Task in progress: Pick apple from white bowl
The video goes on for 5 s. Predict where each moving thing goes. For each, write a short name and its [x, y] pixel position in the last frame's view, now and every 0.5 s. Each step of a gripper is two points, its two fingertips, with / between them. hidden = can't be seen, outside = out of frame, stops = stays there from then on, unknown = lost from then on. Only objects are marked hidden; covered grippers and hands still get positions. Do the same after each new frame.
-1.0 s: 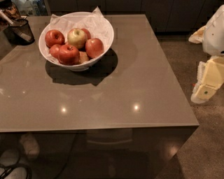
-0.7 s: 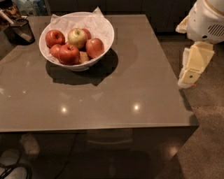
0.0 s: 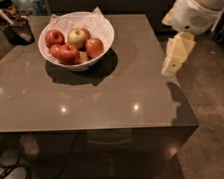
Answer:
robot gripper: [167, 74]/[164, 22] [158, 67]/[155, 17] [149, 61]/[146, 11] [132, 52]/[128, 5] [121, 47]/[115, 1] [113, 46]/[108, 8] [104, 44]/[101, 16] [101, 46]/[99, 19] [99, 48]/[98, 23] [95, 46]/[96, 23] [92, 44]/[94, 20]

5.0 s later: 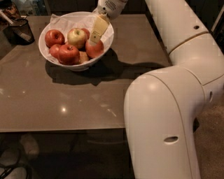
red apple: [95, 48] [95, 48] [95, 48] [95, 48] [95, 48] [95, 48] [95, 48] [95, 48] [95, 48] [93, 43] [92, 36]
robot gripper: [92, 44]/[94, 20] [91, 45]/[93, 22] [90, 47]/[92, 24] [90, 49]/[92, 26] [91, 51]/[93, 28] [91, 52]/[93, 31] [92, 54]/[93, 36] [93, 55]/[94, 40] [93, 55]/[94, 41] [92, 50]/[93, 35] [90, 44]/[91, 29]

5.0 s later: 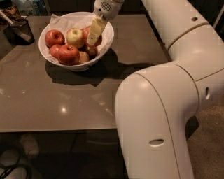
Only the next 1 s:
red apple: [92, 36] [90, 33] [86, 30]
robot gripper: [90, 44]/[91, 29] [89, 41]/[90, 26] [86, 37]/[87, 23]

